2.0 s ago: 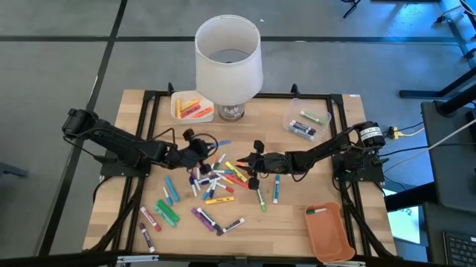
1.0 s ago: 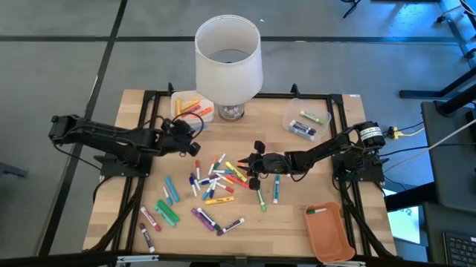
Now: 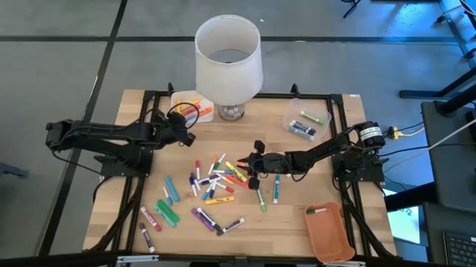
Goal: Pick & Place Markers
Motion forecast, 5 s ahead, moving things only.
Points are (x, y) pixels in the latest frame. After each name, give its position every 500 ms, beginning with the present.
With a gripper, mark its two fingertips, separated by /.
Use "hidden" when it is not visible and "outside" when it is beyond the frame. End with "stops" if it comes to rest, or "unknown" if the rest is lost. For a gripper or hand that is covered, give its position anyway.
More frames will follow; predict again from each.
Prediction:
blue highlighter: (185, 120) (185, 115) (189, 113) (195, 112) stops
orange-capped dry-erase marker: (249, 165) (249, 165) (262, 167) (278, 168) (282, 168) (286, 162) (300, 140) (304, 129) (308, 123) stops
robot's left gripper: (184, 120)/(186, 121) (178, 114)/(181, 115) (175, 112)/(181, 115) (187, 122)/(193, 127) (198, 134)/(201, 138) (196, 132)/(200, 137) (196, 135)/(199, 139) (196, 136)/(200, 141) (196, 135)/(199, 139) (195, 130)/(198, 134) (195, 130)/(199, 134)
robot's right gripper: (236, 166)/(237, 161) (236, 165)/(237, 161) (237, 165)/(238, 161) (256, 154)/(258, 150) (273, 167)/(278, 160) (278, 165)/(279, 163) (300, 129)/(301, 127) (305, 120)/(308, 115) (258, 156)/(261, 150) (247, 169)/(251, 164) (252, 172)/(254, 166)

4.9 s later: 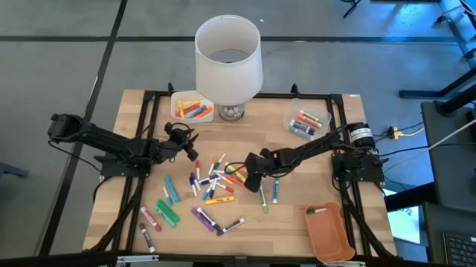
red-orange dry-erase marker: (247, 174) (272, 149) (297, 125) hidden hidden (309, 119) (309, 119) (309, 119) (309, 119) (309, 119) hidden
blue dry-erase marker: (276, 188) (276, 188) (276, 188) (276, 188) (276, 188) (276, 188) hidden hidden hidden hidden (303, 129)
robot's left gripper: (195, 130)/(199, 134) (196, 130)/(199, 134) (196, 131)/(200, 135) (195, 130)/(199, 134) (195, 130)/(199, 134) (192, 125)/(197, 129) (200, 122)/(204, 126) (203, 117)/(206, 122) (203, 116)/(206, 121) (207, 121)/(209, 126) (208, 123)/(211, 129)
robot's right gripper: (248, 174)/(251, 168) (261, 163)/(262, 160) (296, 126)/(298, 123) (309, 114)/(310, 112) (306, 116)/(311, 110) (284, 147)/(287, 135) (282, 189)/(273, 179) (279, 193)/(274, 188) (278, 179)/(276, 176) (294, 132)/(295, 129) (303, 122)/(308, 117)

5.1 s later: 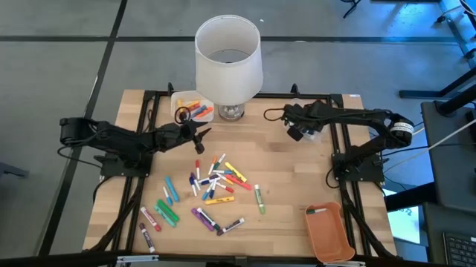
light green dry-erase marker: (260, 199) (261, 199) (261, 199) (261, 199) (268, 190) (279, 177) hidden (303, 131) hidden (301, 131) (301, 131)
robot's left gripper: (209, 123)/(212, 128) (209, 124)/(212, 129) (210, 122)/(212, 127) (210, 123)/(213, 128) (210, 123)/(213, 128) (209, 125)/(212, 130) (209, 127)/(211, 132) (208, 128)/(211, 133) (213, 138)/(215, 143) (231, 163)/(229, 171) (233, 167)/(231, 172)
robot's right gripper: (303, 123)/(308, 117) (274, 155)/(279, 150) (264, 193)/(268, 189) (256, 195)/(260, 191) (261, 193)/(263, 189) (277, 162)/(279, 160) (294, 122)/(295, 119) (300, 118)/(303, 113) (275, 147)/(279, 143) (258, 167)/(260, 161) (257, 166)/(259, 160)

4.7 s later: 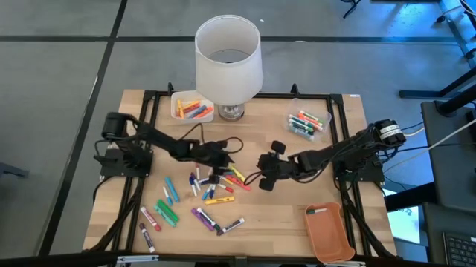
yellow highlighter: (236, 171) (233, 161) (229, 151) (224, 140) (211, 128) (197, 116) (188, 108) (189, 108) (191, 110) stops
robot's left gripper: (234, 163)/(233, 171) (232, 165)/(231, 169) (233, 160)/(232, 162) (215, 136)/(216, 139) (194, 125)/(195, 128) (185, 115)/(187, 118) (182, 107)/(184, 110) (185, 112)/(189, 117) (191, 134)/(193, 139) (220, 161)/(219, 166) (242, 177)/(240, 183)

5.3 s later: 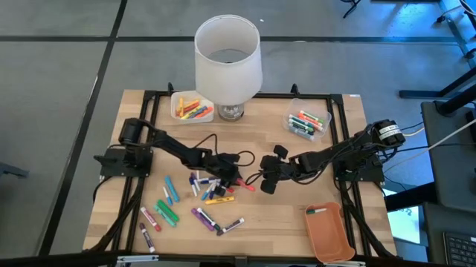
pink highlighter: (242, 183) (239, 174) (224, 147) (197, 124) (195, 118) (193, 112) (192, 108) stops
purple highlighter: (202, 220) (202, 221) (202, 220) (202, 220) (202, 220) (202, 220) (202, 220) (202, 220) (202, 218) (201, 184) (200, 150)
thin dark blue-capped marker: (213, 189) (210, 205) (210, 205) (210, 203) (210, 203) (210, 203) (210, 203) (210, 203) (210, 202) stops
robot's left gripper: (243, 179)/(240, 185) (241, 173)/(240, 176) (222, 144)/(222, 147) (196, 125)/(197, 127) (185, 114)/(188, 117) (184, 114)/(188, 119) (198, 175)/(197, 179) (202, 212)/(198, 218) (198, 214)/(196, 219) (201, 212)/(199, 215) (199, 151)/(199, 154)
robot's right gripper: (259, 170)/(261, 165) (259, 170)/(261, 165) (260, 170)/(262, 164) (260, 168)/(262, 162) (258, 168)/(261, 162) (246, 163)/(248, 157) (246, 160)/(249, 154) (250, 172)/(252, 167) (250, 171)/(251, 165) (250, 171)/(251, 165) (253, 172)/(255, 166)

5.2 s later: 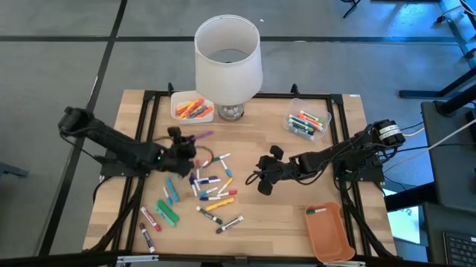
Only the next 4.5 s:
purple highlighter: (200, 136) (190, 112) (198, 109) (207, 108) stops
brown-capped dry-erase marker: (230, 225) (228, 222) (228, 222) (228, 222) (228, 222) (228, 222) (235, 210) (258, 177) (292, 126) (301, 125)
robot's left gripper: (194, 136)/(195, 139) (184, 115)/(186, 118) (184, 109)/(189, 115) (195, 144)/(198, 150) (203, 161)/(204, 168) (203, 154)/(206, 160) (211, 172)/(213, 178) (210, 178)/(211, 182) (212, 181)/(214, 186) (215, 186)/(216, 191)
robot's right gripper: (254, 171)/(256, 165) (255, 168)/(257, 163) (254, 168)/(256, 162) (245, 201)/(244, 194) (240, 223)/(235, 213) (236, 223)/(231, 214) (240, 215)/(238, 212) (261, 173)/(261, 169) (302, 127)/(303, 125) (307, 124)/(313, 116)

